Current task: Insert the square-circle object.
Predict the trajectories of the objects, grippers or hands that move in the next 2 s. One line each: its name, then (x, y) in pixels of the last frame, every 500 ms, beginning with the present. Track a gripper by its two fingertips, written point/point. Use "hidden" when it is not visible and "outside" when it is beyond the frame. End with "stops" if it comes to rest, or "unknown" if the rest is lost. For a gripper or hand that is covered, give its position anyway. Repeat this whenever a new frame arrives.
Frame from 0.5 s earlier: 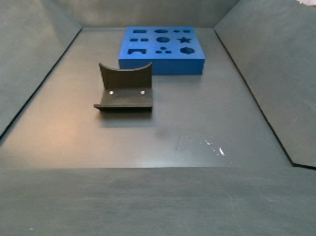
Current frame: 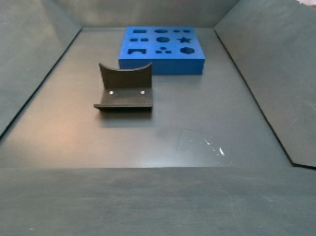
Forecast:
red square-circle peg: hidden (185, 2) (184, 9) (185, 16) (184, 24)
robot gripper: outside outside (174, 6)/(194, 6) (175, 17)/(195, 17) (174, 24)/(194, 24)

